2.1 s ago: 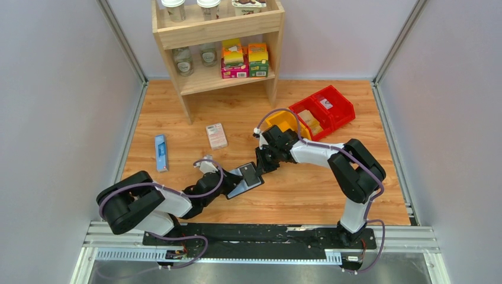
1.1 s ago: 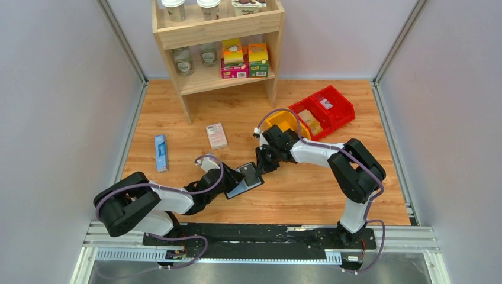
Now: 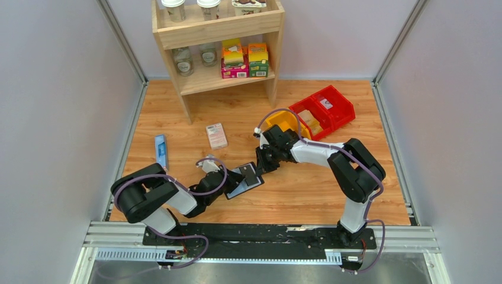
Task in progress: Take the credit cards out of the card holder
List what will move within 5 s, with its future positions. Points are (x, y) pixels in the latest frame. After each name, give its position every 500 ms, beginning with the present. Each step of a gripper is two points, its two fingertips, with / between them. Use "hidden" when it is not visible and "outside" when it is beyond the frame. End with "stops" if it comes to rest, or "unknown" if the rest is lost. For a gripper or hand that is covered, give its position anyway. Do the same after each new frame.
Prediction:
black credit card: (248, 174) (248, 174) (246, 176) (242, 177) (230, 177) (235, 164) (241, 150) (249, 143) (259, 151) (265, 165) (266, 171)
robot's left gripper: (245, 176)/(245, 175) (245, 176)/(245, 175) (243, 176)/(243, 176) (239, 178)/(239, 178) (227, 178)/(227, 178) (225, 170)/(225, 170) (236, 155)/(236, 155) (240, 152)/(240, 151) (238, 150)/(247, 153) (253, 155)/(257, 166) (257, 158)/(259, 167)
robot's right gripper: (257, 175)/(257, 175) (257, 176)/(257, 175) (257, 175)/(257, 175) (256, 175)/(256, 175) (256, 174)/(257, 174) (250, 163)/(260, 162) (245, 158)/(251, 160) (247, 152)/(247, 152) (262, 154)/(262, 154) (269, 171)/(269, 171) (270, 177)/(270, 177)

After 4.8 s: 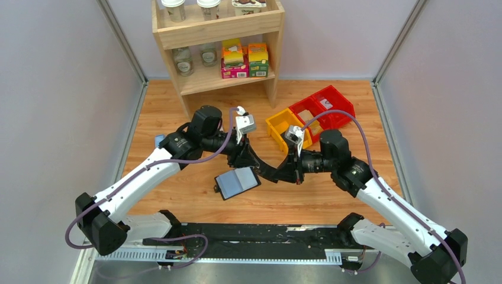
black credit card: (266, 171) (266, 171) (264, 170) (264, 154) (263, 141) (265, 136) (281, 126) (295, 125) (292, 137) stops
robot's left gripper: (258, 159)/(259, 166) (257, 161)/(259, 171) (261, 169)/(261, 169) (257, 152)/(257, 152) (253, 139)/(253, 139) (254, 138)/(254, 138) (191, 138)/(208, 138) (162, 163)/(186, 162) (151, 164)/(176, 161) (144, 166)/(169, 161) (131, 172)/(154, 163)
robot's right gripper: (270, 177)/(270, 177) (270, 175)/(270, 175) (268, 175)/(269, 169) (271, 163)/(279, 152) (264, 151)/(268, 143) (263, 138)/(263, 138) (283, 119)/(283, 119) (298, 128)/(298, 128) (287, 136)/(287, 136) (301, 125)/(316, 132) (354, 126)/(379, 136)

